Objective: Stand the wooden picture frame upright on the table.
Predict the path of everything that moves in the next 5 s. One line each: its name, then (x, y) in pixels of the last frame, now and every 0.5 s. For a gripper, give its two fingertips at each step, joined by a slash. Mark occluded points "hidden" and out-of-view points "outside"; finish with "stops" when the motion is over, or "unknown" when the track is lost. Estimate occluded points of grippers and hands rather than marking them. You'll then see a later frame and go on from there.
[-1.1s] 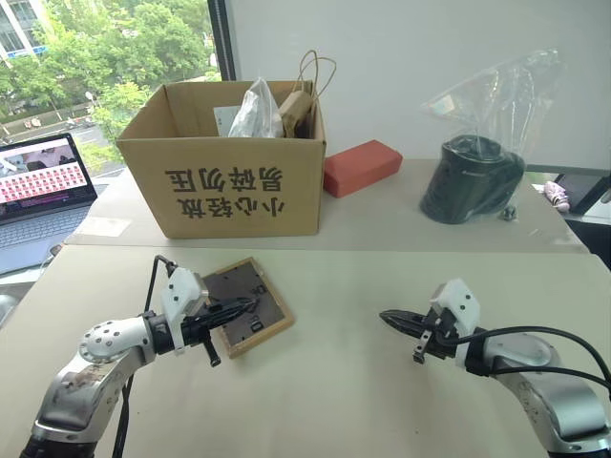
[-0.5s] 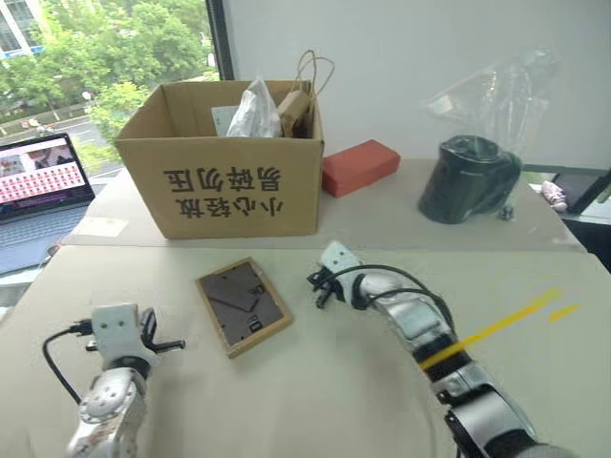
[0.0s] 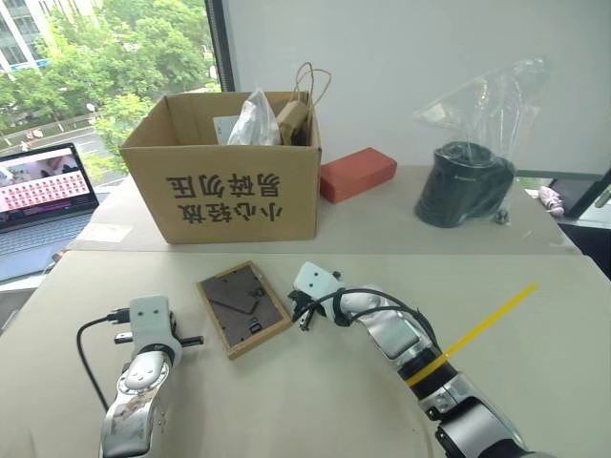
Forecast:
wooden picture frame: (244, 307) (278, 304) (308, 313) (311, 317) (307, 316) (302, 313) (298, 310) (299, 313) (301, 321) (304, 324) (305, 324)
left gripper: (166, 316)/(170, 315) (235, 297)/(238, 298) (272, 292)/(275, 294) (278, 295)/(280, 298) (279, 303)/(278, 310) (284, 312)/(277, 326) (289, 321)/(277, 342) (294, 327)/(281, 350) (299, 336)/(284, 360) stops
right gripper: (289, 295)/(292, 299) (311, 301)/(313, 304) (341, 319)/(342, 323) (345, 329)/(346, 332) (341, 332)/(343, 335) (337, 333)/(338, 335) (332, 333)/(334, 336) (321, 317)/(324, 317) (284, 303)/(288, 301) (287, 301)/(292, 298) (345, 299)/(343, 323)

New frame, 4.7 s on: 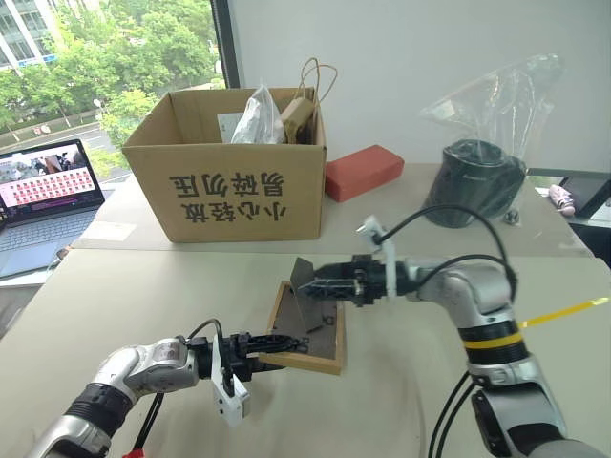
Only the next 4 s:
wooden picture frame: (305, 326) (305, 323) (305, 319) (303, 312) (319, 285) (339, 270) (337, 293) (344, 294) (344, 294)
left gripper: (301, 343)/(286, 366) (301, 337)/(287, 361) (301, 332)/(288, 356) (285, 303)/(277, 339) (251, 275)/(261, 317) (232, 281)/(260, 314) (241, 294)/(268, 328) (221, 293)/(252, 314) (195, 286)/(232, 289)
right gripper: (298, 289)/(303, 286) (377, 305)/(369, 348) (335, 314)/(337, 343) (317, 312)/(324, 334) (333, 288)/(341, 297) (354, 272)/(364, 261) (360, 293)/(370, 277) (398, 296)/(423, 281) (420, 299)/(468, 298)

